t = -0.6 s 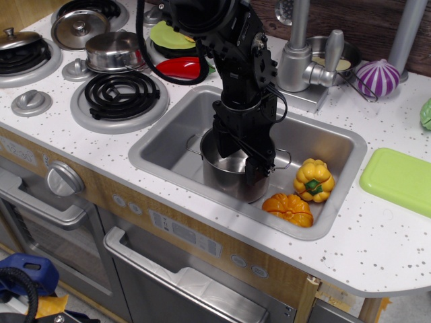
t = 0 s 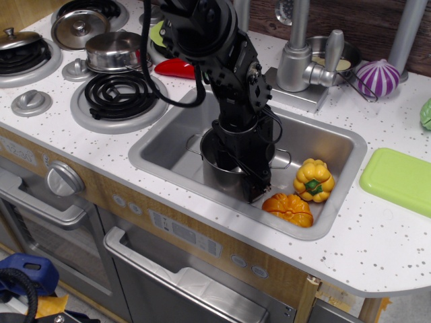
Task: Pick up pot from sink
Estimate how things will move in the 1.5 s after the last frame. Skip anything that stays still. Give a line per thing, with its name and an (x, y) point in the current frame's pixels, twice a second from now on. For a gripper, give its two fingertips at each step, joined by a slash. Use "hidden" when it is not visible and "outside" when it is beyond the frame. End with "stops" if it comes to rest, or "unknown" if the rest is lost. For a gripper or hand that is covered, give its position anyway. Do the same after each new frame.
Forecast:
tall steel pot with two handles: (236, 164) (231, 163) (218, 145) (205, 125)
black robot gripper: (226, 175)/(251, 201) (231, 184)/(243, 199) (227, 175)/(232, 180) (223, 147)/(228, 151)

